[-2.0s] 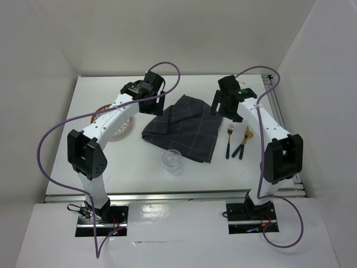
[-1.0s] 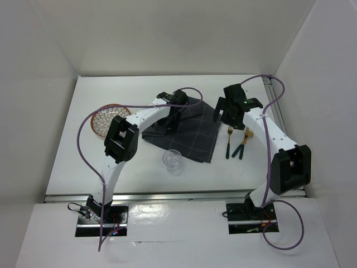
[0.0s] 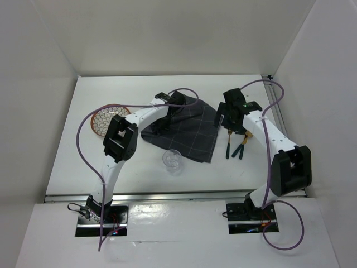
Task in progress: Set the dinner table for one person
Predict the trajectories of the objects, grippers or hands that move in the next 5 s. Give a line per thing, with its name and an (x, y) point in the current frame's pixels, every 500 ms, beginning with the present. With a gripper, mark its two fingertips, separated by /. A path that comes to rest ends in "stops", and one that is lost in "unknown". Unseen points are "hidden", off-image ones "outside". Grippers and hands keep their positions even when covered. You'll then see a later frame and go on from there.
dark checked cloth placemat: (186, 128) (186, 128) (186, 128) (185, 128) (179, 111) (178, 94) (185, 93) (185, 74) (182, 90) (181, 94) (182, 84)
robot's left gripper: (152, 129)/(159, 131) (154, 130)/(159, 132) (156, 126)/(156, 126) (153, 119)/(153, 119) (148, 106)/(148, 106) (139, 74)/(139, 74) (134, 68)/(134, 68) (130, 58)/(130, 58) (118, 72)/(118, 72) (131, 54)/(131, 54) (138, 91)/(138, 90)
robot's right gripper: (218, 126)/(236, 132) (206, 149)/(222, 156) (196, 157)/(212, 164) (195, 154)/(206, 159) (203, 131)/(203, 131) (215, 87)/(215, 87) (221, 67)/(221, 67) (229, 59)/(229, 59) (235, 77)/(235, 77) (222, 62)/(222, 62) (216, 83)/(216, 83)

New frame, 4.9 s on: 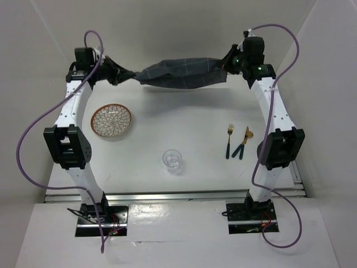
dark checked cloth placemat: (183, 73) (178, 110) (178, 111) (178, 111) (179, 110) (179, 109) (179, 108) (175, 94) (177, 88) (177, 90) (176, 82)
robot's left gripper: (135, 75)/(135, 75) (131, 123)/(142, 110) (147, 113)/(147, 113) (130, 141)/(144, 134) (135, 143)/(146, 138) (140, 129)/(140, 129) (140, 119)/(140, 119) (137, 100)/(137, 100) (120, 79)/(120, 79) (122, 72)/(122, 72) (120, 82)/(120, 82)
robot's right gripper: (218, 65)/(218, 65) (209, 121)/(223, 128) (208, 109)/(208, 109) (211, 121)/(221, 124) (215, 123)/(225, 127) (217, 126)/(228, 131) (212, 131)/(223, 135) (217, 115)/(217, 115) (227, 80)/(227, 80) (222, 63)/(222, 63) (222, 80)/(222, 80)

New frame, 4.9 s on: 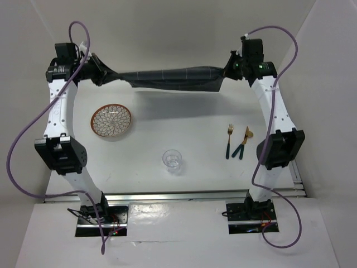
dark checked cloth placemat: (176, 79) (176, 99) (176, 119) (176, 124) stops
robot's left gripper: (120, 76)/(120, 76) (113, 131)/(124, 119) (140, 121)/(140, 121) (138, 135)/(138, 135) (137, 134)/(137, 134) (143, 142)/(143, 142) (143, 151)/(143, 151) (141, 153)/(141, 153) (139, 154)/(140, 154) (134, 120)/(140, 118) (97, 134)/(109, 122)
robot's right gripper: (222, 74)/(222, 74) (214, 128)/(230, 133) (207, 124)/(207, 124) (208, 131)/(208, 131) (213, 128)/(213, 128) (207, 99)/(214, 102) (212, 103)/(222, 107) (217, 105)/(217, 105) (219, 104)/(219, 104) (214, 98)/(225, 103) (220, 94)/(233, 100)

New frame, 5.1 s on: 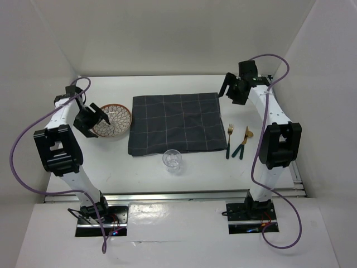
patterned plate with brown rim: (111, 121) (112, 120) (117, 114) (123, 98) (169, 105) (181, 113) (180, 118) stops
clear drinking glass: (172, 161) (172, 161) (172, 161) (172, 161) (172, 161) (172, 161) (172, 161) (172, 159) (170, 154) (191, 94) (204, 96)
robot's left gripper: (98, 136)/(109, 124) (100, 137)/(107, 128) (108, 126)/(108, 126) (107, 111)/(107, 111) (162, 109)/(162, 109) (166, 118)/(166, 118) (164, 127)/(168, 125) (151, 125)/(165, 120) (128, 100)/(143, 93) (127, 104)/(142, 97) (127, 111)/(142, 104)
robot's right gripper: (219, 96)/(233, 102) (221, 97)/(236, 103) (224, 98)/(238, 104) (225, 97)/(240, 103) (226, 100)/(240, 106) (232, 109)/(247, 115) (207, 122)/(223, 125) (170, 153)/(184, 150) (179, 157)/(179, 157) (199, 96)/(200, 96) (214, 98)/(214, 98)

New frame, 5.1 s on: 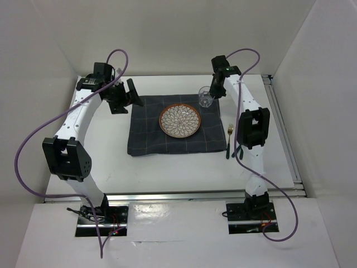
gold fork with green handle: (229, 141) (229, 141) (229, 141) (229, 141) (229, 141) (230, 140) (231, 140) (233, 140) (233, 140) (233, 139) (226, 129)
robot's left gripper: (128, 112)/(143, 105) (130, 114)/(145, 107) (131, 115)/(146, 109) (133, 114)/(149, 109) stops
robot's right gripper: (215, 98)/(215, 98) (215, 100)/(217, 101) (224, 96)/(234, 101) (226, 144)/(232, 147) (226, 147)/(230, 148) (228, 146)/(232, 148) (229, 143)/(234, 145) (232, 144)/(232, 144) (224, 119)/(224, 119) (229, 144)/(234, 146) (229, 146)/(231, 147)

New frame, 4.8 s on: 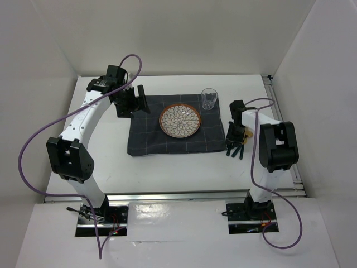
gold fork with green handle: (233, 139) (216, 114) (170, 119) (150, 122) stops
gold spoon with green handle: (243, 144) (243, 144) (243, 144) (243, 144) (243, 144) (243, 144) (241, 138) (224, 125) (210, 127) (209, 131) (209, 131)
robot's left gripper: (133, 117)/(150, 112) (132, 111)/(148, 106) (104, 105)/(120, 94) (102, 108)/(118, 96) (111, 109)/(126, 99) (119, 112)/(135, 103) (119, 111)/(135, 103) stops
robot's right gripper: (228, 147)/(231, 148) (213, 122)/(216, 123) (149, 125)/(151, 125) (147, 127)/(152, 127) (229, 114)/(237, 118) (233, 148)/(240, 152) (234, 149)/(236, 150) (223, 124)/(227, 125) (204, 136)/(208, 136) (210, 131)/(220, 132) (237, 150)/(248, 155)

